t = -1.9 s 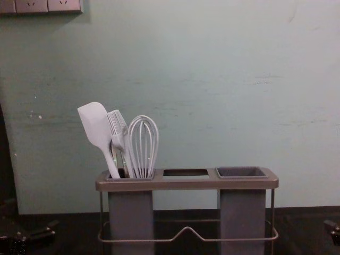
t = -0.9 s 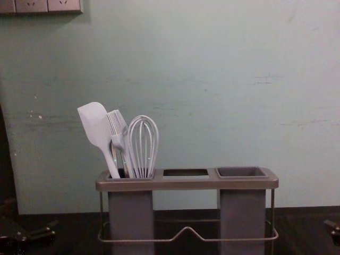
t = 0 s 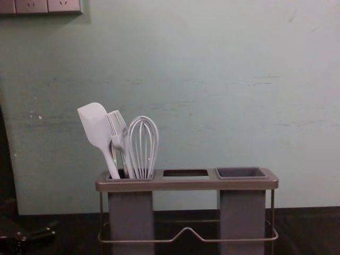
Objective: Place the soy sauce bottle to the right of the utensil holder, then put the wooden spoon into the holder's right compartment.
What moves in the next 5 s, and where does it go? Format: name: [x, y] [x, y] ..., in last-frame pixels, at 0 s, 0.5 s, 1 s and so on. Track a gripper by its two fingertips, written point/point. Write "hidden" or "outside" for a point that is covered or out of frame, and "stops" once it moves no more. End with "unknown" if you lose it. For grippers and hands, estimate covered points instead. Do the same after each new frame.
soy sauce bottle with red cap: hidden hidden hidden hidden hidden hidden hidden [339, 217] [330, 214] [318, 212] [306, 209]
robot's right gripper: outside outside outside [332, 231]/outside [315, 230]/outside [325, 228]/outside [336, 210]/outside [337, 181]/outside [317, 166]/[330, 160] [297, 168]/[309, 162] [286, 167]/[298, 161]

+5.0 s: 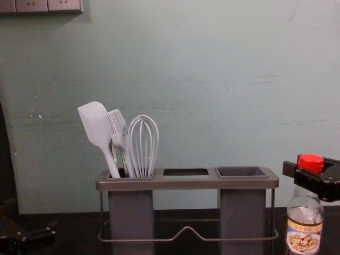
soy sauce bottle with red cap: [306, 209] [303, 212] [300, 214] stops
robot's right gripper: [286, 167]/[298, 161] [281, 171]/[296, 164] [287, 157]/[318, 142] [300, 160]/[337, 142] [284, 253]/[318, 216] outside outside outside outside outside outside

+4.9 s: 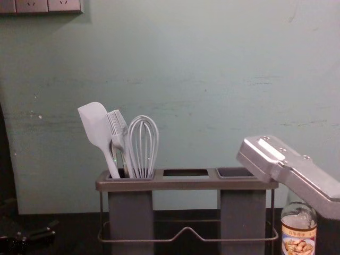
wooden spoon: hidden hidden hidden hidden hidden hidden hidden [330, 210] [336, 208] [332, 168] [303, 104]
robot's right gripper: outside outside outside outside outside outside outside/[305, 246] [277, 184]/[312, 150] [284, 179]/[322, 147] [284, 160]/[324, 128] [265, 56]/[307, 29]

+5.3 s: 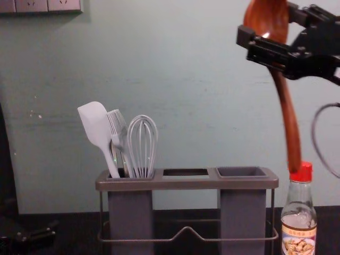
wooden spoon: [276, 68] [238, 77] [228, 91] [227, 124] [228, 148] [230, 171] [230, 181] stops
robot's right gripper: [240, 34]/[279, 10] [206, 45]/[241, 23] [198, 58]/[232, 38] [197, 90]/[231, 70] [203, 119]/[237, 99] [204, 120]/[245, 96] [235, 100]/[282, 76] [312, 112]/outside outside outside [335, 207]/outside

